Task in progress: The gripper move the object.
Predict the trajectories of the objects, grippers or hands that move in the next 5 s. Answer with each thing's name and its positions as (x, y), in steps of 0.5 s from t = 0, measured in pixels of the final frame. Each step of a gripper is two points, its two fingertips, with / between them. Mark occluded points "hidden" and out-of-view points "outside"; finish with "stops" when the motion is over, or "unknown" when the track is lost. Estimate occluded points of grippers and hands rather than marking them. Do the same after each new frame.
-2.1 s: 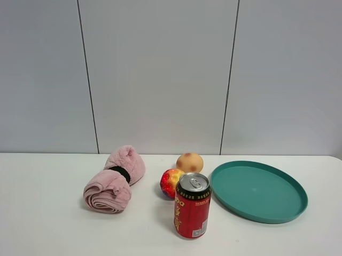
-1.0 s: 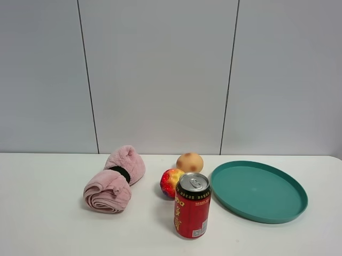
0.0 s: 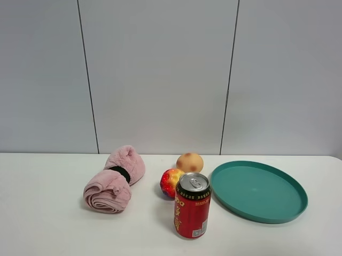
red drink can: (192, 205) (192, 205) (192, 205) (192, 205) (192, 205) (192, 205) (196, 193) (201, 181) (245, 137) (303, 122) (284, 152)
black robot gripper: outside (323, 109)/(341, 98) (228, 125)/(263, 111) (186, 166)/(223, 146) (176, 191)/(215, 170) (171, 211)/(212, 190) (177, 199)/(215, 179) (184, 185)/(217, 167) (227, 140)/(263, 125) (283, 123)/(323, 112) (268, 153)/(302, 148)

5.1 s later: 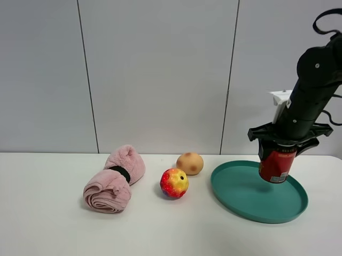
red drink can: (278, 159) (272, 157) (267, 165) (264, 166) (261, 165) stops
black robot gripper: (263, 159)/(295, 156) (256, 156)/(287, 158) (252, 163)/(282, 167) (250, 160)/(280, 164) (247, 155)/(279, 159) outside outside outside outside outside outside

